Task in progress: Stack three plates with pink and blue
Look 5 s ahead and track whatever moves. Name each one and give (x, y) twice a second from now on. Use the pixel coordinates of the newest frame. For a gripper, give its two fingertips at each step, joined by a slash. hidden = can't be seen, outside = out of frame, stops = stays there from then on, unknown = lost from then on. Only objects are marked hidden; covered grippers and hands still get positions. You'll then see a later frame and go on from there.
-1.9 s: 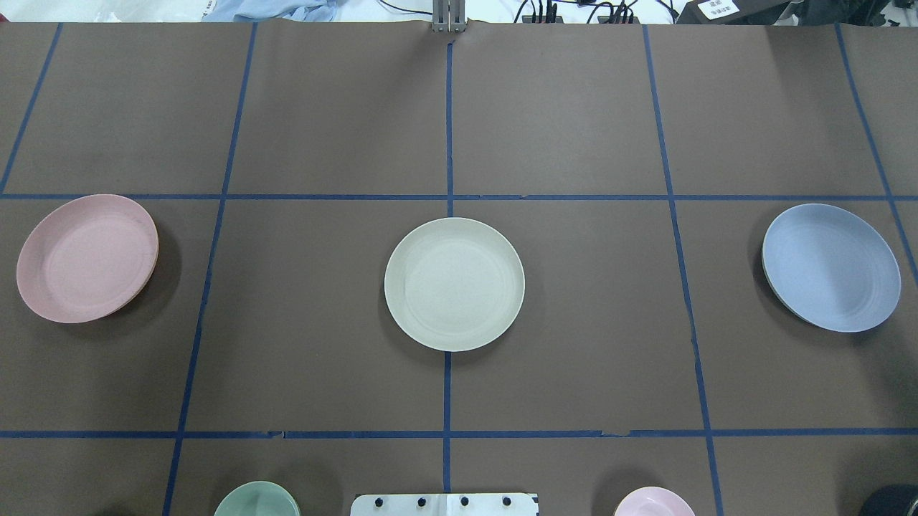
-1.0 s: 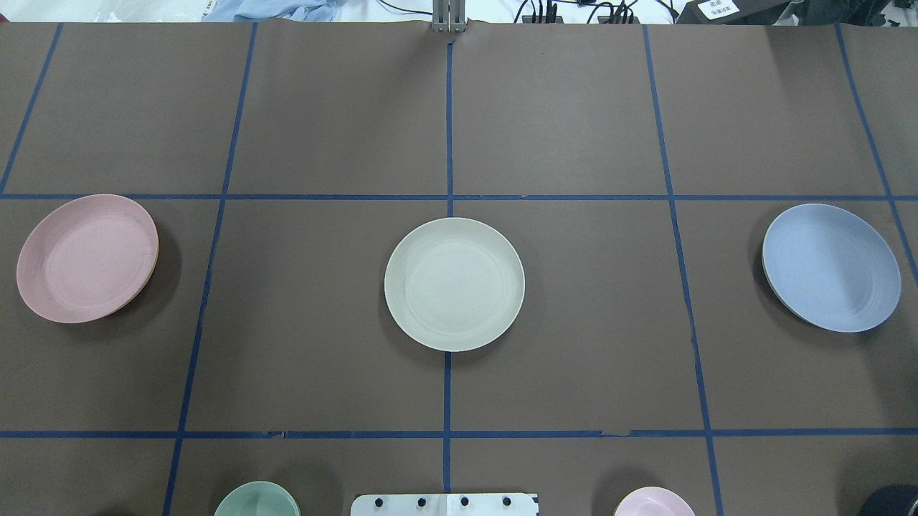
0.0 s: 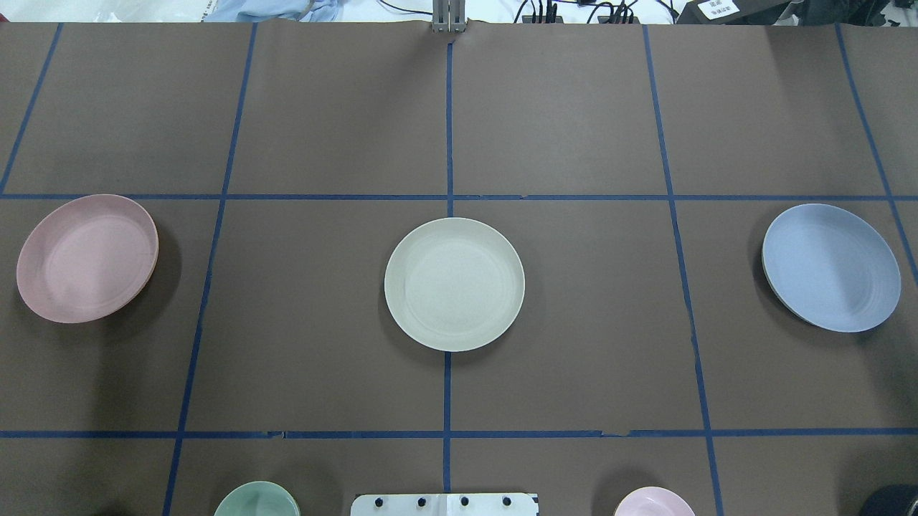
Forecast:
pink plate: (87, 258) (87, 258) (87, 258) (87, 258) (87, 267) (99, 266) (117, 247) (223, 188) (363, 188) (449, 234) (455, 263)
robot's left gripper: outside outside/(9, 239) outside/(41, 257) (19, 258)/(45, 261) (31, 260)/(39, 261) (39, 255)/(41, 255) (59, 233)/(61, 234) (140, 164)/(142, 164) (311, 203)/(312, 202) (388, 262)/(389, 262) (386, 281)/(387, 280)

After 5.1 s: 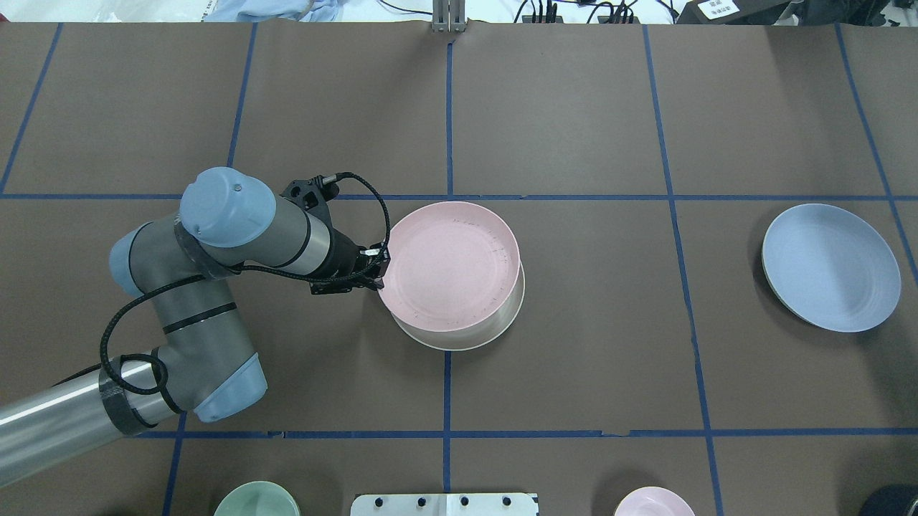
pink plate: (449, 267) (449, 276) (456, 285) stops
blue plate: (831, 268) (831, 268) (831, 268) (831, 268) (831, 268) (831, 268) (831, 268) (829, 272) (827, 278) (815, 287) (793, 258)
robot's left gripper: (379, 284)/(381, 283) (378, 293)/(380, 293) (384, 299)/(387, 298) (367, 292)/(395, 280) (327, 252)/(375, 245) (301, 253)/(349, 249) (261, 242)/(309, 237) (245, 236)/(294, 229) stops
robot's right gripper: outside outside outside outside outside outside (907, 278)/outside (873, 276)/(916, 275) (876, 280)/(891, 280) (875, 277)/(879, 277) (859, 251)/(861, 251)

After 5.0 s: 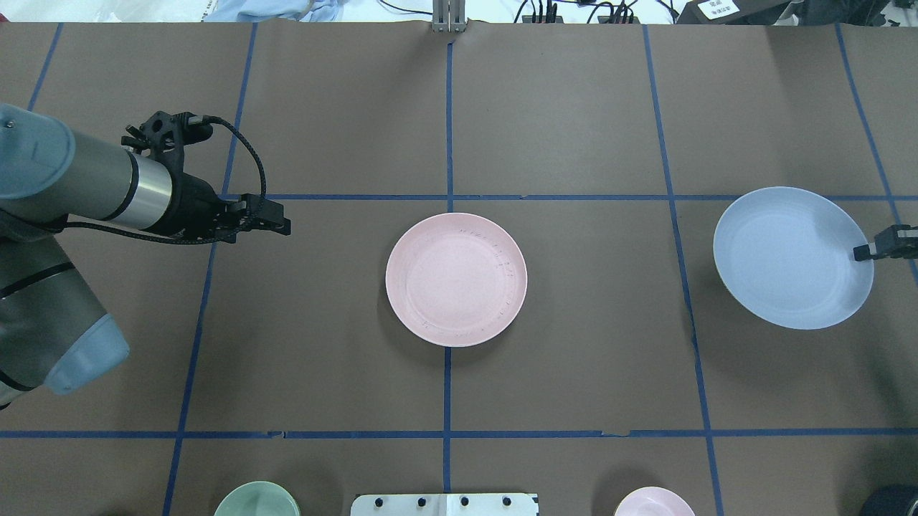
blue plate: (793, 258) (669, 219) (511, 226) (476, 248) (459, 264) (457, 276) stops
robot's left gripper: (239, 236)/(288, 228) (201, 222)/(251, 217) (140, 203)/(190, 206) (135, 203)/(185, 206) (138, 204)/(187, 207) (139, 205)/(188, 208) (125, 194)/(174, 200) (36, 152)/(87, 170) outside outside outside
robot's right gripper: (859, 251)/(861, 251) (745, 213)/(747, 213) (582, 231)/(584, 232) (530, 257)/(533, 258) (524, 273)/(526, 274) (516, 262)/(543, 269) (563, 219)/(617, 230) (698, 185)/(760, 181) (874, 174)/outside outside outside

